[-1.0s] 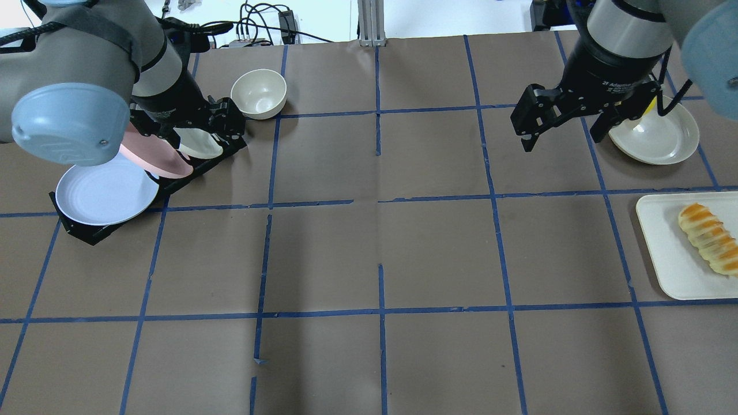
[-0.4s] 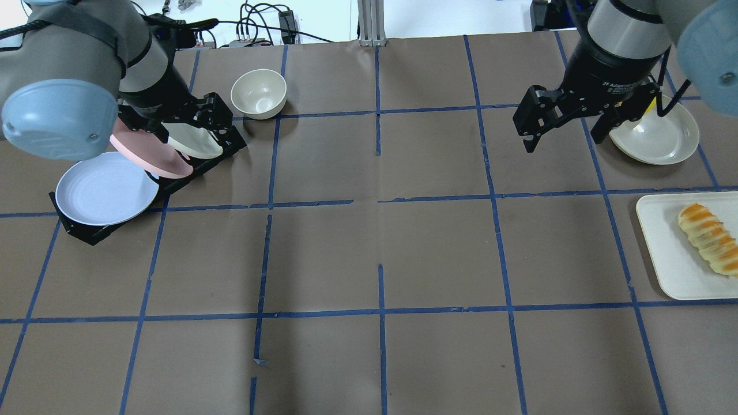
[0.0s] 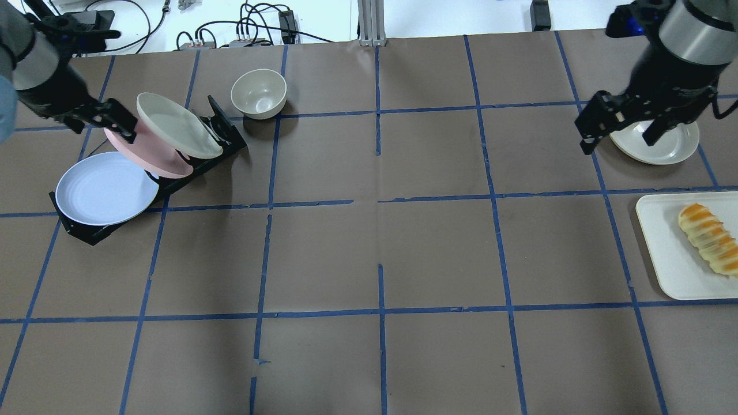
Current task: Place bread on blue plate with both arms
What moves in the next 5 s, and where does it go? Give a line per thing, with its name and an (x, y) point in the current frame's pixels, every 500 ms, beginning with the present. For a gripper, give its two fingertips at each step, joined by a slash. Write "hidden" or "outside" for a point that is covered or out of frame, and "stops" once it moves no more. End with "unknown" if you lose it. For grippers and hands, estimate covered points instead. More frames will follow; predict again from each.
blue plate: (107, 188) (107, 188) (107, 188) (107, 188) (107, 188) (101, 186) (88, 182) (64, 178) (72, 180) (157, 183) (259, 186)
golden bread loaf: (710, 239) (710, 239) (710, 239) (710, 239) (709, 239) (711, 226) (711, 190) (677, 159) (616, 164) (588, 169) (568, 172)
robot's left gripper: (83, 130)/(132, 139) (21, 141)/(57, 159) (46, 134)/(75, 150) (71, 147)/(96, 160) (82, 157)/(103, 167) (73, 165)/(78, 167) (59, 160)/(60, 160) (32, 150)/(34, 151) (24, 153)/(26, 154) (145, 160)/(147, 160) (248, 179)/(251, 179)
robot's right gripper: (585, 150)/(643, 143) (684, 194)/(729, 186) (712, 234)/outside (713, 247)/outside (712, 249)/(730, 248) (720, 243)/(723, 242) (729, 199)/(733, 198) (690, 167)/(694, 167) (625, 174)/(630, 173) (577, 191)/(583, 191) (562, 204)/(567, 204)

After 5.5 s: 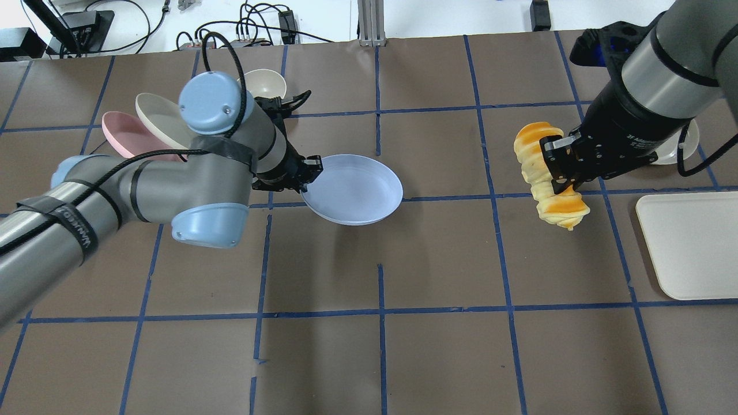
blue plate: (352, 189) (373, 200) (368, 204) stops
golden bread loaf: (550, 175) (520, 172) (474, 165) (419, 162) (375, 169) (368, 181) (370, 186) (376, 188) stops
robot's left gripper: (301, 188)/(303, 187) (326, 192)/(337, 189) (283, 153)/(322, 147) (203, 127)/(249, 118) (120, 130)/(172, 116) (121, 137)/(175, 124) (117, 160)/(172, 151) (122, 157)/(176, 150) (135, 156)/(188, 147) (139, 153)/(191, 144) (139, 151)/(191, 142)
robot's right gripper: (555, 189)/(561, 189) (528, 189)/(534, 189) (476, 174)/(481, 174) (421, 167)/(425, 167) (375, 179)/(379, 178) (371, 191)/(375, 191) (367, 193)/(384, 193) (360, 179)/(402, 178) (401, 143)/(447, 144) (462, 124)/(515, 121) (499, 160)/(560, 157)

